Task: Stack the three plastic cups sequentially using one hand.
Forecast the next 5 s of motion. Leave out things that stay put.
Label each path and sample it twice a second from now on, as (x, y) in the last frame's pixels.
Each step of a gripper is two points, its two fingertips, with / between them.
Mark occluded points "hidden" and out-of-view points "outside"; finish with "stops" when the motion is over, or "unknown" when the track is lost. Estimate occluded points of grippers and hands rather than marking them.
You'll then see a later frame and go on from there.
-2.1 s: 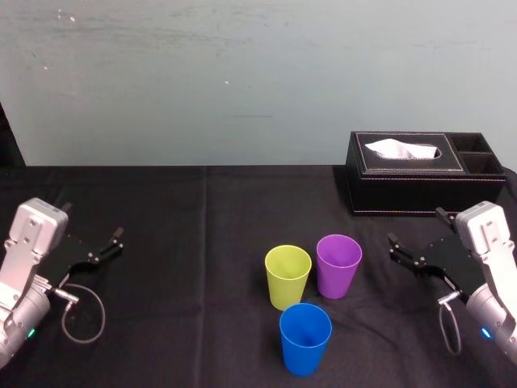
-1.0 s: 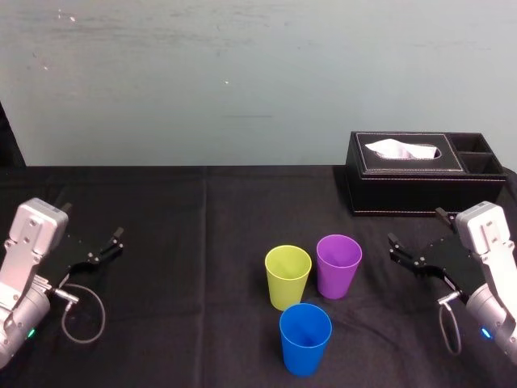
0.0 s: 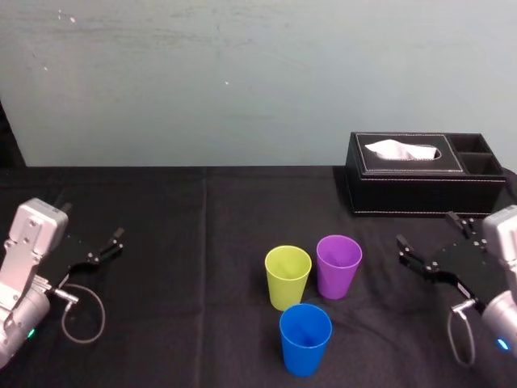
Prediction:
blue plastic cup: (305, 338) (305, 338) (305, 338) (305, 338) (305, 338) (305, 338) (304, 337) (303, 337) (300, 335) (302, 334) (305, 327)
robot's right gripper: (400, 235)/(446, 214) (407, 284)/(448, 256) (388, 348)/(414, 306) (350, 362)/(373, 319) (323, 366)/(345, 323) (299, 358)/(322, 316) (287, 352)/(310, 311) (279, 353)/(302, 312) (275, 349)/(298, 310) (277, 346)/(297, 312) (281, 334)/(299, 305)

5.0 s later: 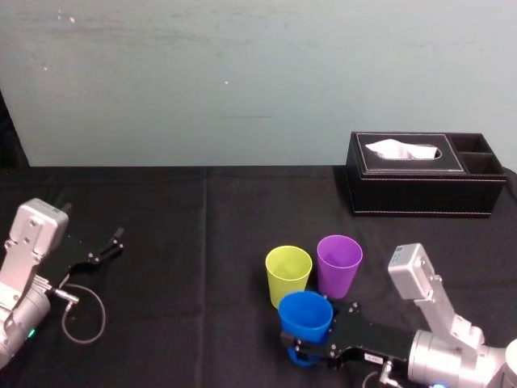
blue plastic cup: (305, 327) (301, 281) (296, 235) (294, 229) (293, 236) (292, 239) (291, 242) (290, 254) (288, 272) stops
robot's right gripper: (281, 334)/(299, 305) (282, 271)/(303, 245) (270, 229)/(294, 205) (268, 233)/(292, 210) (267, 238)/(290, 215) (268, 243)/(291, 220) (267, 246)/(289, 224) (265, 247)/(290, 222) (263, 250)/(294, 219) (282, 233)/(315, 201) (333, 271)/(367, 240)

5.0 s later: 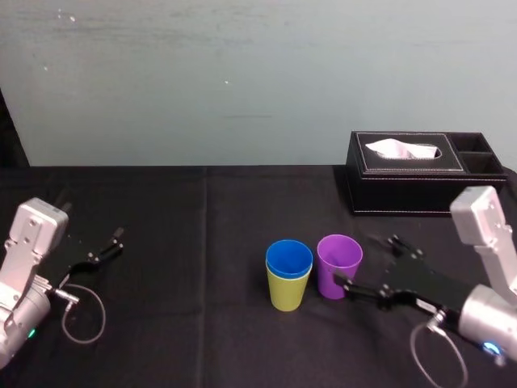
purple plastic cup: (338, 266) (338, 266) (338, 266) (338, 266) (338, 266) (338, 266) (338, 266) (337, 266) (337, 265) (338, 264) (340, 234)
robot's right gripper: (333, 271)/(367, 240) (353, 310)/(387, 281) (344, 301)/(377, 274) (334, 292)/(367, 267) (330, 284)/(363, 261) (321, 281)/(354, 257) (318, 281)/(351, 257) (316, 280)/(349, 257) (321, 277)/(345, 260) (322, 274)/(345, 258) (323, 242)/(347, 226)

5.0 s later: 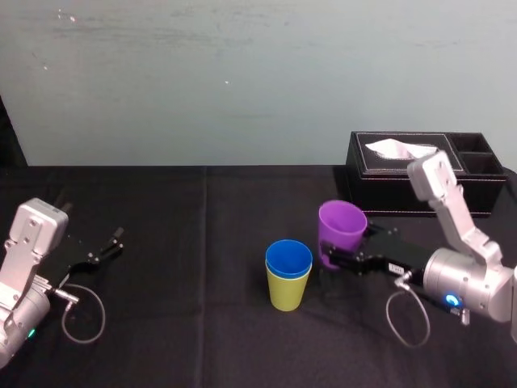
purple plastic cup: (340, 234) (326, 219) (313, 205) (306, 213) (299, 220) (294, 227) (293, 232) (290, 239) (289, 251) (289, 265) (288, 266)
robot's right gripper: (323, 242)/(347, 226) (311, 215)/(335, 198) (293, 219)/(318, 200) (280, 230)/(303, 211) (279, 236)/(302, 217) (276, 240)/(299, 221) (277, 245)/(300, 224) (274, 253)/(297, 232) (274, 254)/(297, 233) (270, 258)/(302, 229) (270, 251)/(302, 221)

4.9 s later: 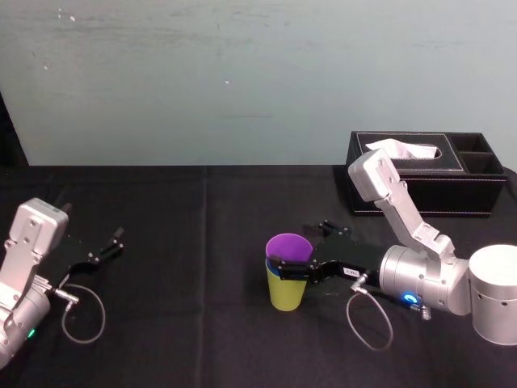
robot's right gripper: (270, 258)/(302, 229) (290, 221)/(327, 196) (343, 221)/(386, 208) (343, 247)/(386, 234) stops

